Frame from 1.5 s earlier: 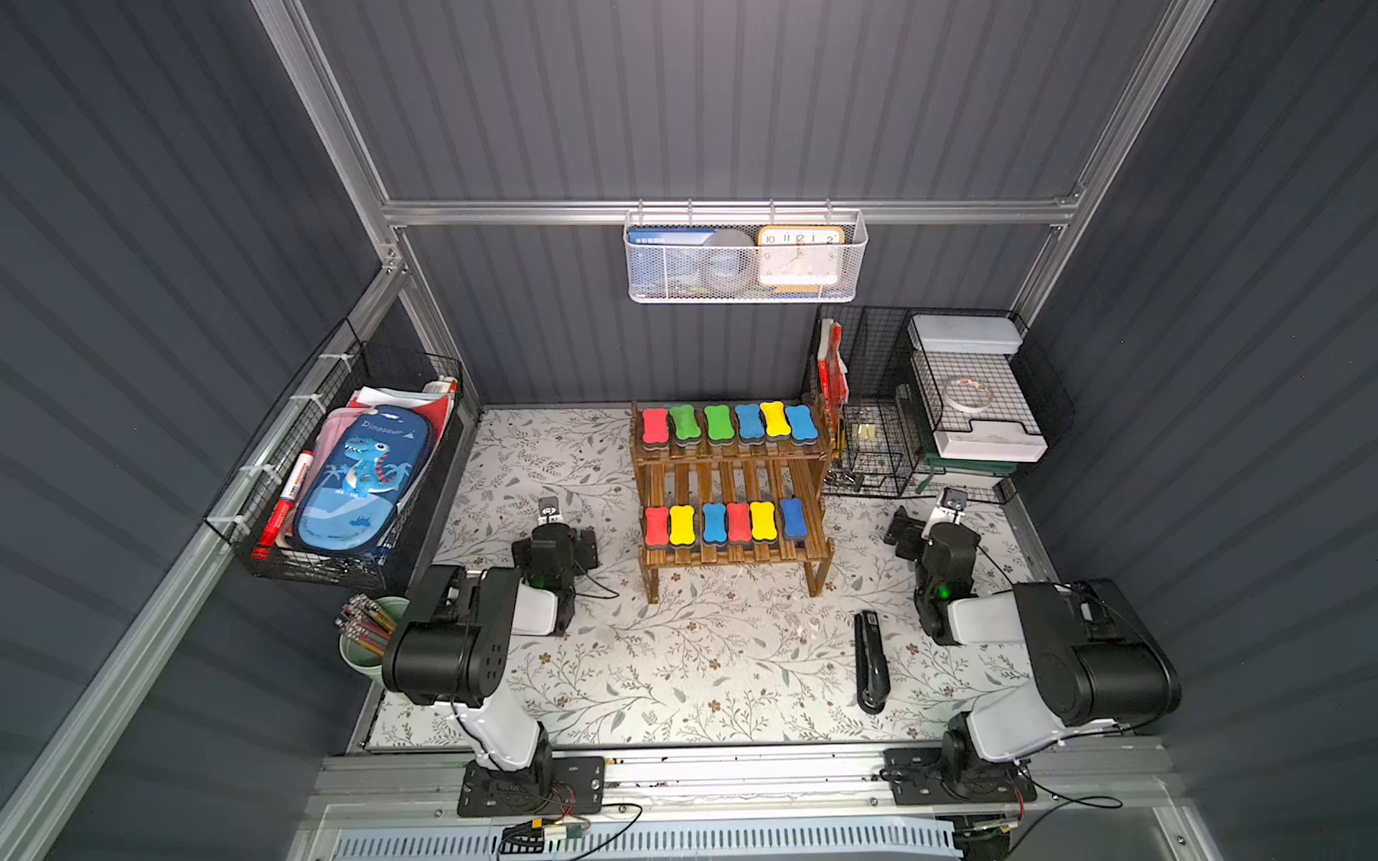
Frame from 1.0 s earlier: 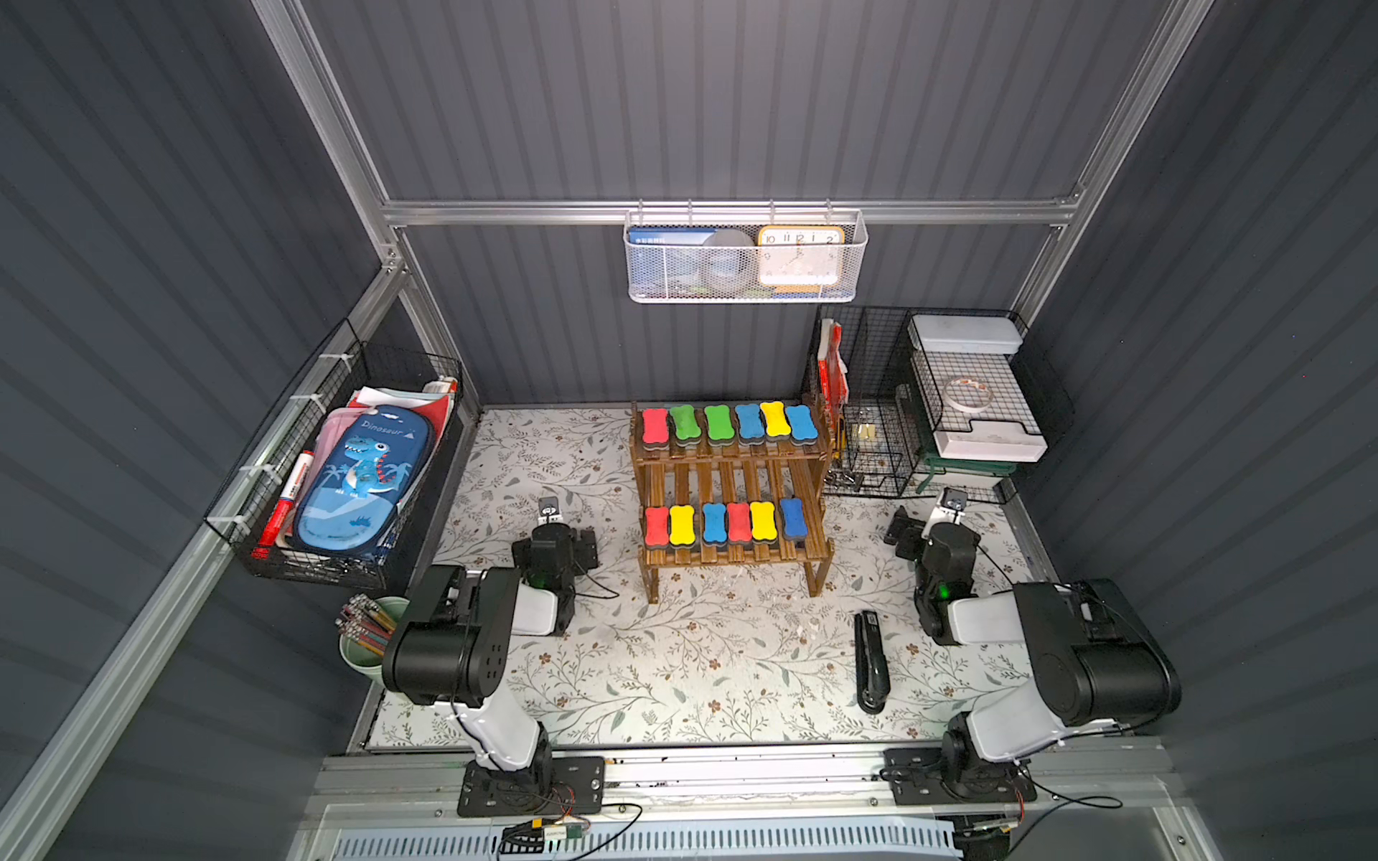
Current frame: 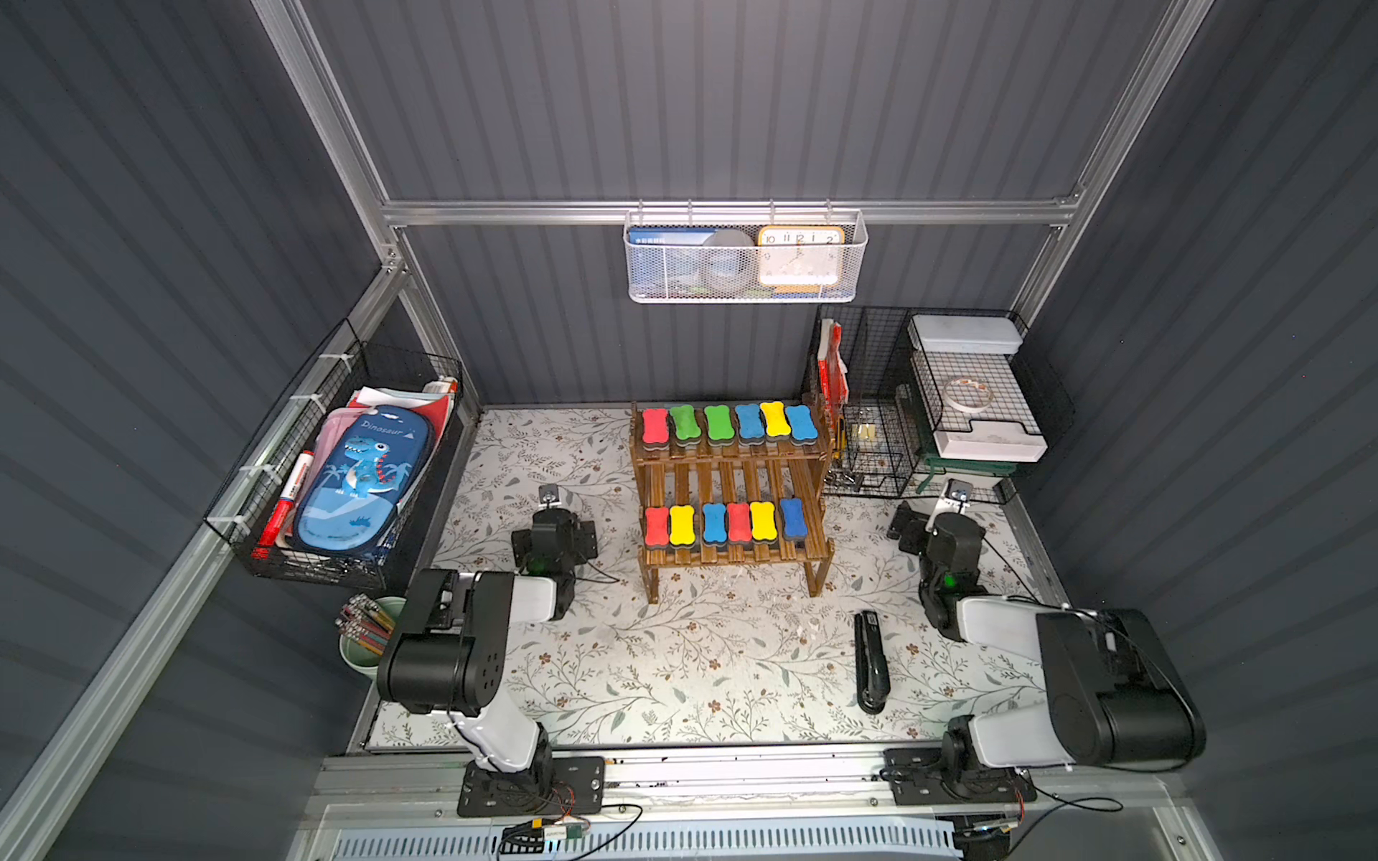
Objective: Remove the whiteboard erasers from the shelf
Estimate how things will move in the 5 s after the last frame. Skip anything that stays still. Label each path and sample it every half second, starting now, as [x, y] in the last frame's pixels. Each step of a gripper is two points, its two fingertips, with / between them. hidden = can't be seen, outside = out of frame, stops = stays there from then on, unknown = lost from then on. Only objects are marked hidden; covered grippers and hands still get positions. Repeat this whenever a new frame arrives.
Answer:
left gripper: [538, 525]/[577, 525] [550, 486]/[579, 497] [562, 448]/[581, 469] [590, 435]/[605, 461] [622, 465]/[635, 493] [629, 474]/[640, 501] [636, 483]/[645, 509] [642, 489]/[648, 514] stops
right gripper: [900, 523]/[932, 517] [912, 514]/[938, 499] [924, 506]/[943, 482] [891, 506]/[906, 480] [846, 519]/[855, 491] [839, 521]/[845, 493] [831, 524]/[835, 496] [827, 534]/[829, 506] [826, 523]/[830, 496] [825, 512]/[831, 488] [825, 511]/[830, 491]

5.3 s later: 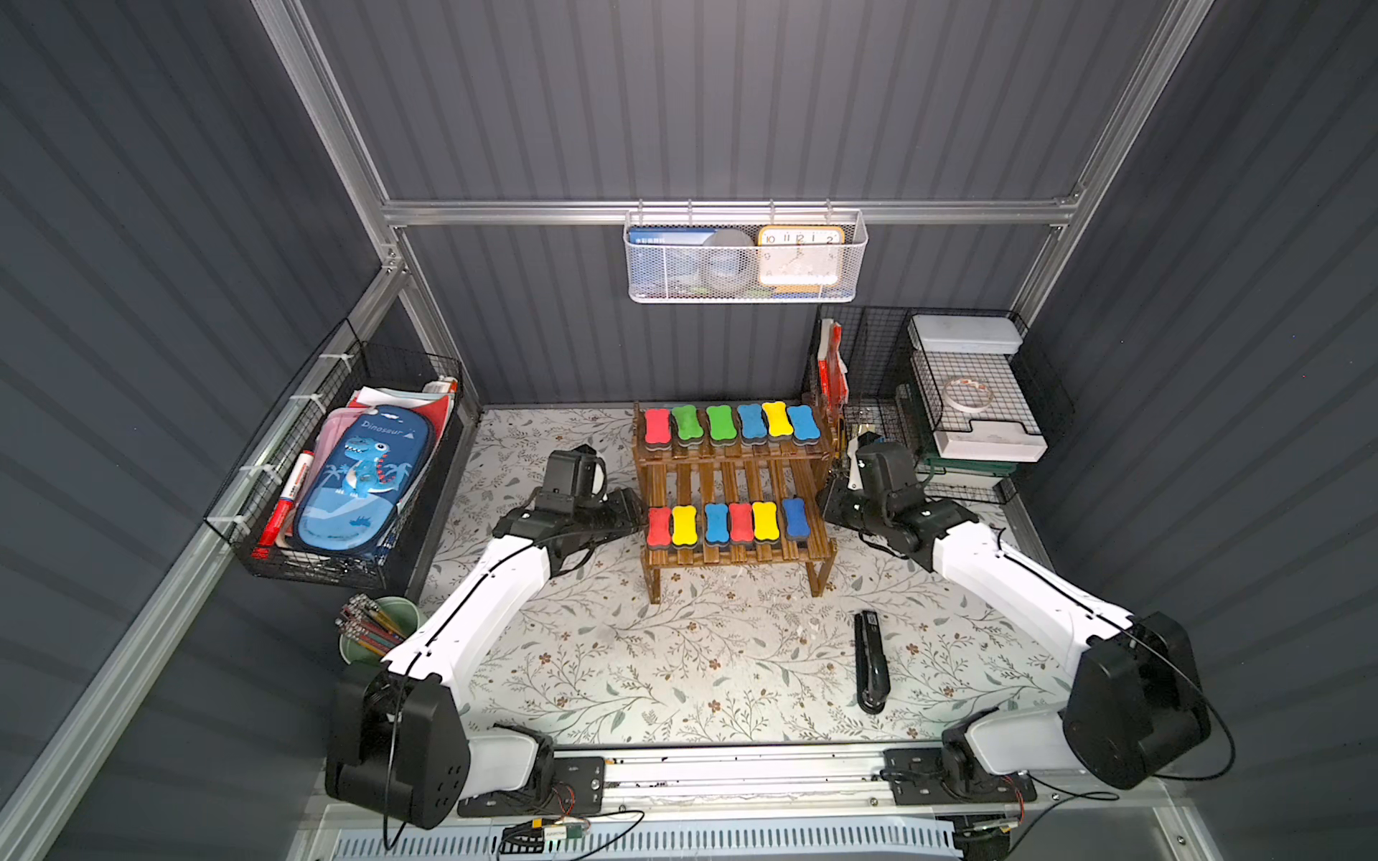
red eraser: [741, 523] [744, 525] [741, 515] [736, 502] stops
light blue eraser: [717, 523] [720, 526] [717, 514] [712, 501] stops
right gripper: [825, 510]/[829, 493] [825, 510]/[829, 493] [818, 505]/[823, 488] [810, 498]/[814, 480] [808, 494]/[814, 475] [825, 484]/[833, 460] [817, 496]/[822, 468] [792, 506]/[794, 477] stops

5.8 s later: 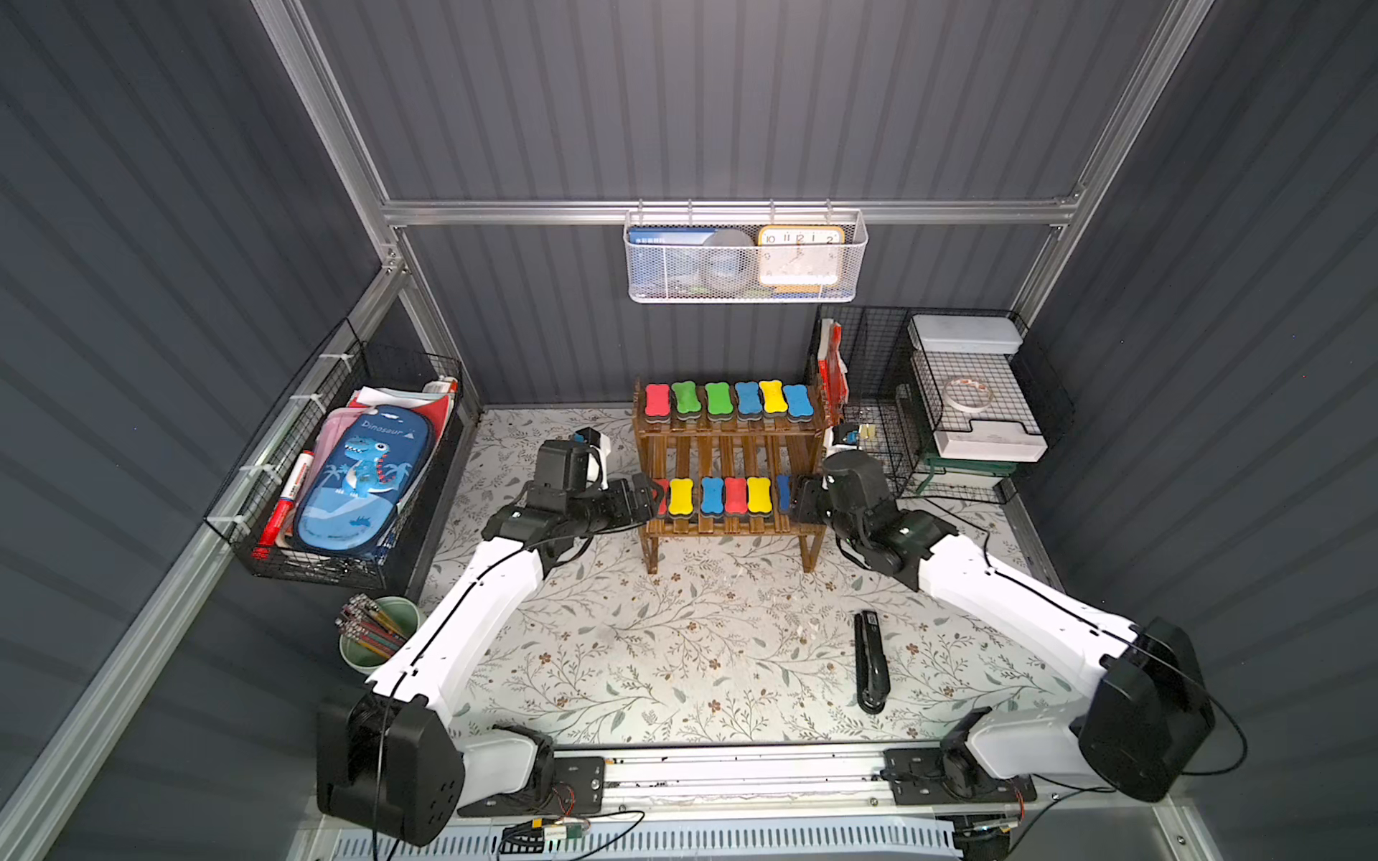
dark blue eraser: [788, 495] [788, 495] [788, 495] [788, 495] [789, 494] [792, 493] [811, 529] [805, 573] [792, 601] hidden hidden
right gripper: [792, 512]/[795, 482] [779, 506]/[784, 476] [779, 508]/[784, 478] [779, 508]/[784, 481] [781, 508]/[785, 482] [785, 508]/[788, 482] [809, 545]/[810, 518] [805, 589]/[802, 561] [792, 621]/[788, 593] [790, 628]/[786, 597] [783, 593]/[782, 558]

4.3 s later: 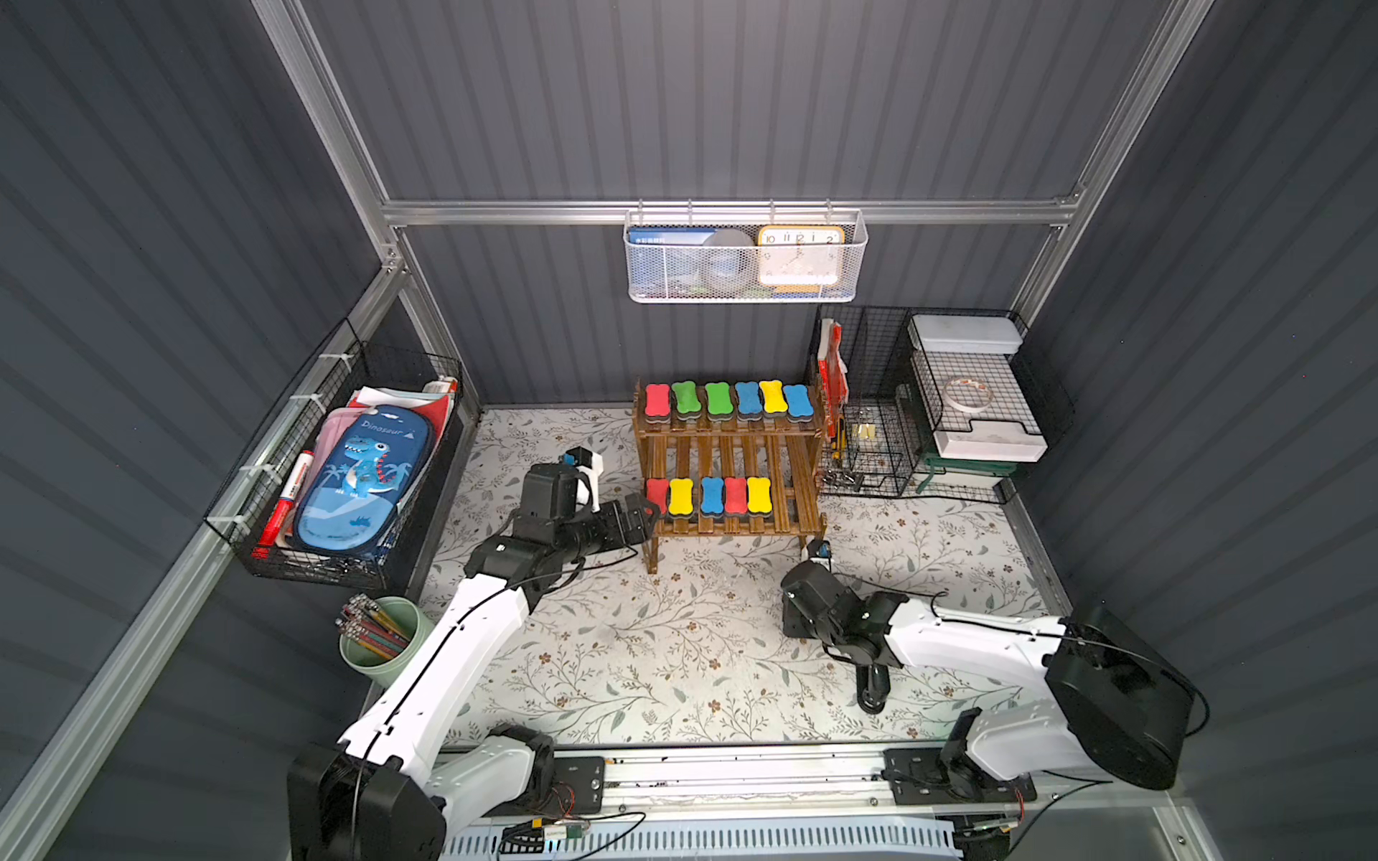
yellow eraser: [758, 495] [758, 495] [758, 495] [758, 495] hidden hidden hidden hidden hidden [777, 514] [775, 598]
right gripper: [792, 629]/[788, 601] [786, 626]/[784, 592] [779, 542]/[779, 508] [756, 525]/[758, 493] [754, 516]/[755, 484] [754, 510]/[754, 478] [754, 510]/[754, 480] [756, 508]/[756, 482] [759, 506]/[759, 481] [775, 529]/[774, 503] [773, 613]/[769, 588]

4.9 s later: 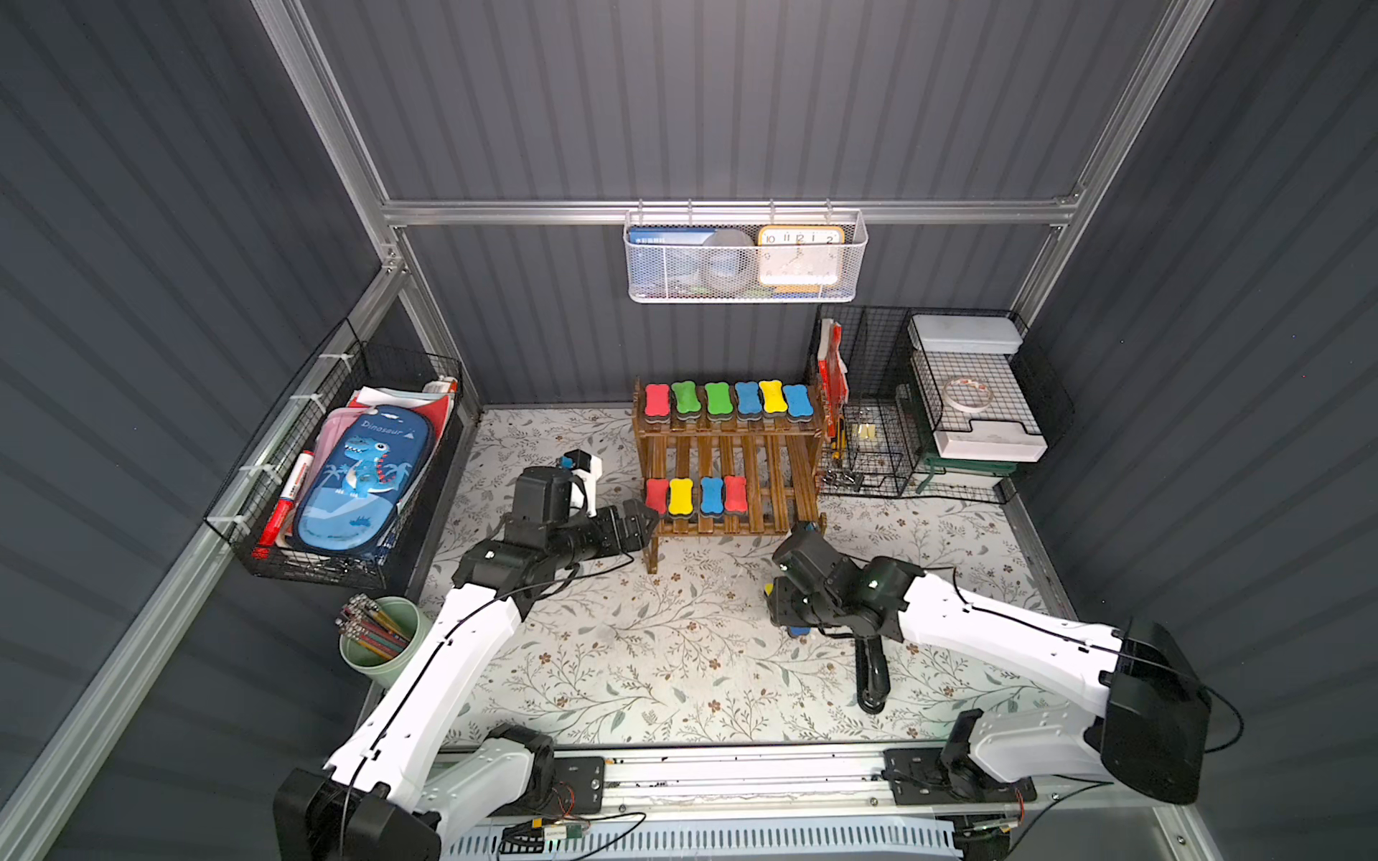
red eraser: [734, 495] [734, 495] [734, 495] [734, 495] hidden hidden hidden hidden hidden [738, 601] hidden
left gripper: [650, 510]/[655, 536] [650, 514]/[655, 540] [650, 514]/[655, 540] [650, 514]/[655, 540] [650, 516]/[655, 543] [650, 519]/[655, 547] [650, 522]/[655, 550] [650, 525]/[655, 553] [648, 530]/[650, 559] stops
right gripper: [775, 611]/[771, 585] [766, 622]/[762, 596] [761, 626]/[758, 593] [758, 573]/[758, 539] [740, 531]/[742, 498] [731, 512]/[732, 480] [732, 509]/[732, 480] [732, 508]/[732, 482] [736, 554]/[734, 527] [740, 612]/[736, 584] [736, 627]/[732, 599]

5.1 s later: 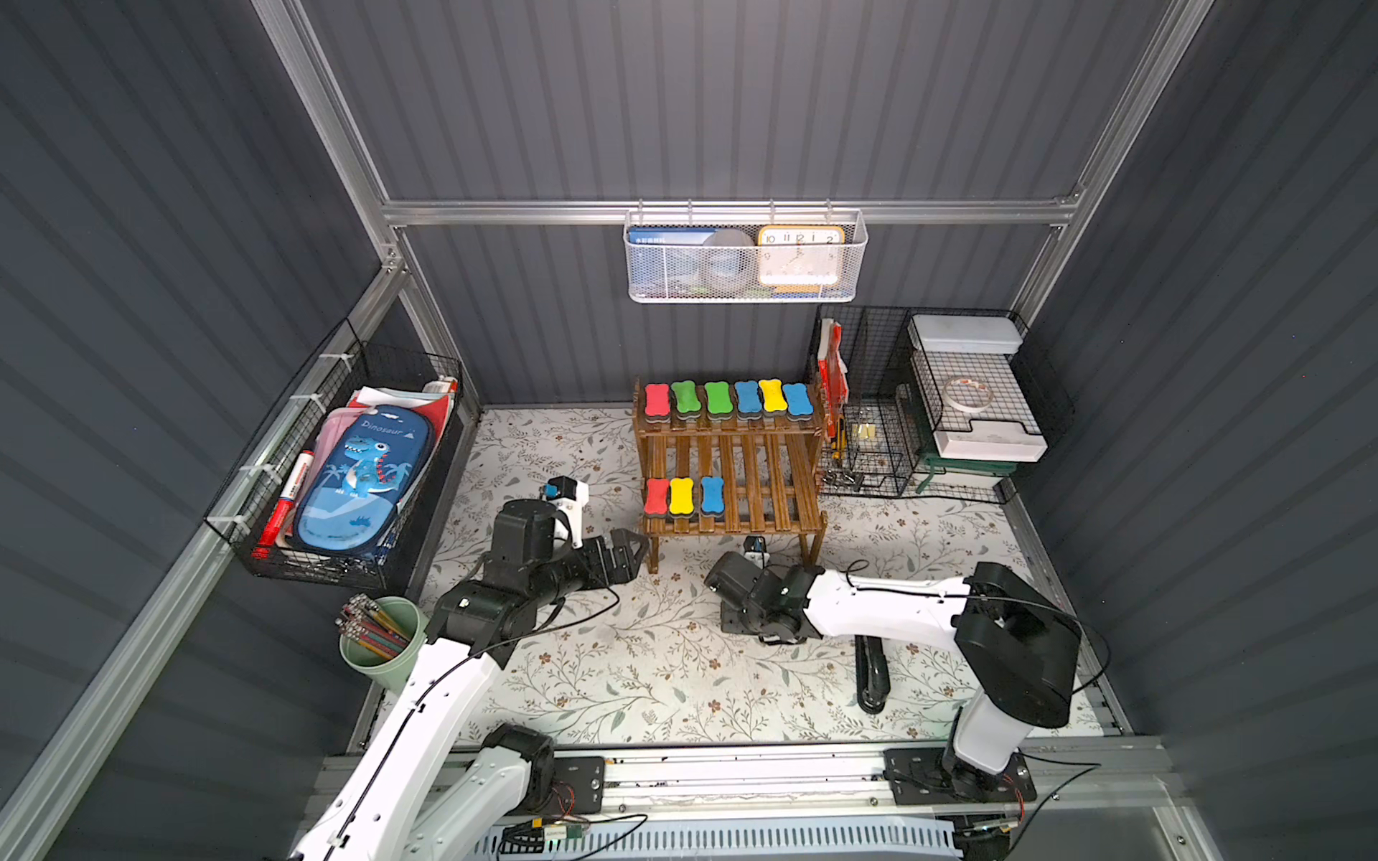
left gripper: [646, 538]/[644, 568] [646, 540]/[644, 570] [656, 532]/[654, 561] [706, 514]/[706, 540] [709, 482]/[731, 495] [703, 494]/[733, 500] [702, 497]/[729, 502] [703, 497]/[727, 502] [704, 495]/[726, 500] [699, 521]/[721, 527] [699, 595]/[721, 599]
right gripper: [736, 629]/[732, 601] [734, 631]/[732, 596] [757, 606]/[756, 574] [792, 608]/[791, 574] [816, 612]/[814, 577] [824, 613]/[822, 579] [830, 613]/[828, 579] stops

